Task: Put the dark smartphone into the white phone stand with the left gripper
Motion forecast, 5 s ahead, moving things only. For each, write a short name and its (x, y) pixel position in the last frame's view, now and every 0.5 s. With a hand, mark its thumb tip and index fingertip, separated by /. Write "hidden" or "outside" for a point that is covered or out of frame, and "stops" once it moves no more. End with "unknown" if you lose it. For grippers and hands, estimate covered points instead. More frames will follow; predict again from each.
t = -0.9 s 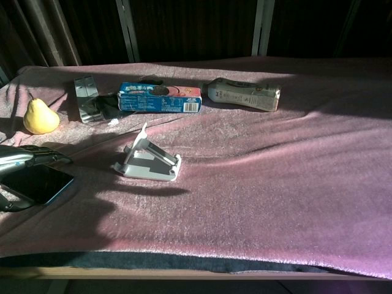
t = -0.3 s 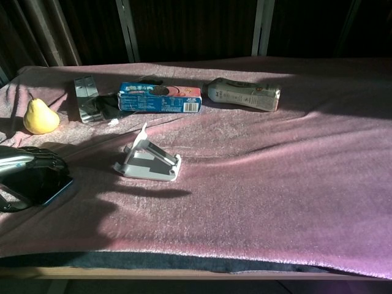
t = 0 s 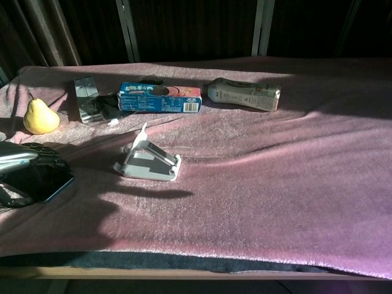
dark blue smartphone: (37, 182) (37, 181) (36, 180) (38, 164) (35, 132) (46, 100) (94, 97) (110, 108) (119, 116) (121, 123) (124, 121)
black five-fingered robot hand: (32, 200)/(69, 170) (34, 199)/(70, 170) (33, 198)/(69, 168) (38, 180)/(67, 151) (33, 137)/(53, 105) (40, 99)/(68, 78) (89, 94)/(119, 77) (105, 103)/(133, 88) (114, 110)/(140, 96) (117, 118)/(142, 104) (120, 114)/(145, 101)

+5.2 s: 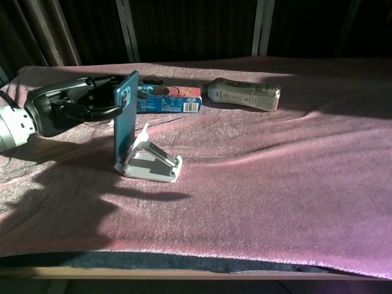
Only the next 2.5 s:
dark blue smartphone: (126, 118) (130, 126) (130, 129) (133, 129) (136, 132) (135, 133)
black five-fingered robot hand: (122, 110)/(147, 96) (127, 120)/(152, 106) (127, 123)/(150, 105) (126, 121)/(145, 87) (121, 117)/(139, 86) (97, 118)/(117, 80)

